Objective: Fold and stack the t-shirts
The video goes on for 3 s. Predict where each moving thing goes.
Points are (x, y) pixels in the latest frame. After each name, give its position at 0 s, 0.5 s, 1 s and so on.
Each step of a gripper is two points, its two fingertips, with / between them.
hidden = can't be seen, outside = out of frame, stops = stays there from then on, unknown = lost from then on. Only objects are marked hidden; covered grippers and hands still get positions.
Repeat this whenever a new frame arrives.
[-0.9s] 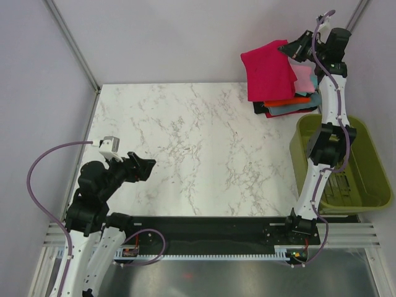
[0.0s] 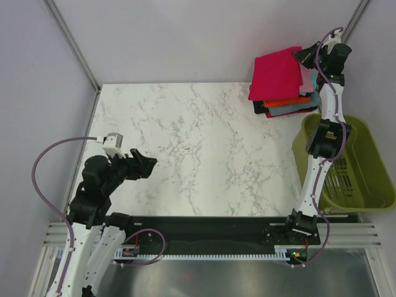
robot's right gripper: (294, 54)/(294, 54) (299, 60)/(299, 60) (306, 65)/(306, 65) (305, 71)/(312, 77) (325, 58)/(334, 68) (315, 43)/(322, 53) (243, 103)/(246, 109)

